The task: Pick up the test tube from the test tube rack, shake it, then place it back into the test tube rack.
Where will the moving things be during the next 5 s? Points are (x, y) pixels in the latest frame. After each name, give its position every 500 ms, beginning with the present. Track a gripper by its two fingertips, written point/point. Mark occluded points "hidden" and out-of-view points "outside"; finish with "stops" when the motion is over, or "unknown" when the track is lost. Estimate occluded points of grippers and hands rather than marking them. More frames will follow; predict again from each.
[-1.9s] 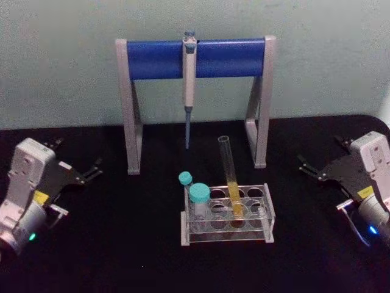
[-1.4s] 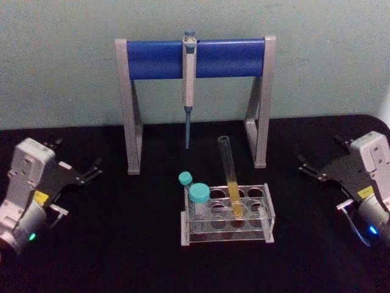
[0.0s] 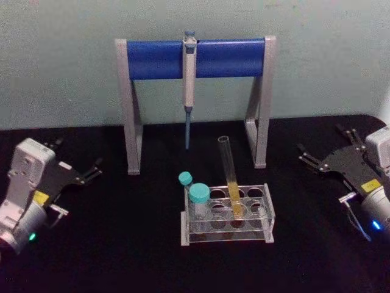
robot's right gripper: (302, 144)/(337, 125) (272, 143)/(305, 117) (237, 160)/(264, 129) (222, 168)/(246, 139) (219, 170)/(242, 144) (216, 176)/(238, 149) (216, 175)/(238, 148) (216, 175)/(238, 149) (220, 169)/(233, 153) (225, 165)/(230, 158) (225, 165)/(230, 158)

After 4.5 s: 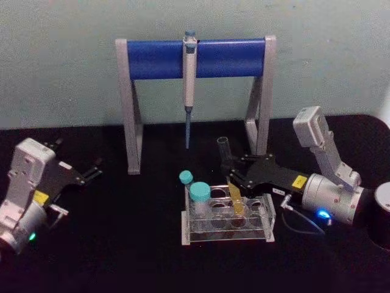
glass test tube with yellow liquid: (232, 178) (232, 178) (232, 173) (241, 151) (249, 136) (249, 133) (239, 146) (259, 162) (275, 149) (258, 135) (246, 151)
robot's right gripper: (225, 165)/(230, 158) (225, 165)/(230, 158) (227, 160)/(232, 154) (234, 140)/(240, 133) (250, 121)/(257, 115) (247, 121)/(254, 114) (234, 134)/(240, 126) (255, 153)/(260, 145) (275, 133)/(281, 127) (256, 122)/(263, 115) (247, 136)/(252, 129)

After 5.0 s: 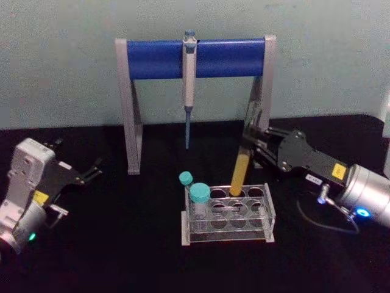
glass test tube with yellow liquid: (246, 151) (270, 157) (272, 144) (255, 136) (256, 148) (272, 148) (267, 133) (246, 134) (255, 146) (261, 146) (251, 145)
robot's right gripper: (247, 136)/(252, 129) (269, 147)/(274, 139) (267, 134)/(274, 126) (252, 122)/(258, 115) (249, 134)/(254, 127) (273, 135)/(279, 128) (269, 117)/(276, 110) (243, 118)/(249, 111) (250, 139)/(254, 131) (262, 132)/(267, 124) (249, 131)/(255, 123)

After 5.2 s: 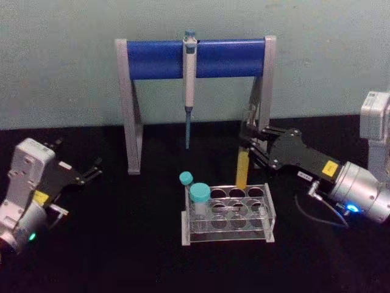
glass test tube with yellow liquid: (245, 148) (240, 152) (238, 159) (237, 164) (236, 167) (234, 171) (234, 173) (234, 176) (233, 178) stops
robot's right gripper: (243, 134)/(249, 127) (238, 140)/(244, 133) (236, 146)/(241, 139) (235, 151)/(240, 144) (234, 155)/(239, 148) (231, 158)/(236, 152) (230, 162)/(235, 156) (230, 165)/(235, 158) (229, 166)/(234, 159) (229, 166)/(234, 160) (224, 170)/(236, 155)

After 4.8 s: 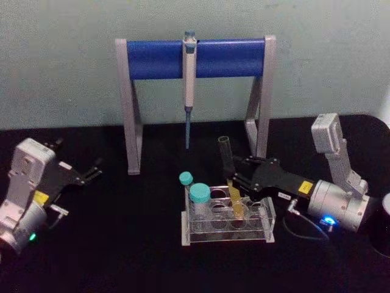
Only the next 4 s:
robot's right gripper: (227, 168)/(235, 158) (222, 173)/(239, 152) (221, 174)/(242, 149) (240, 140)/(268, 115) (276, 145)/(309, 130) (279, 163)/(312, 152) stops

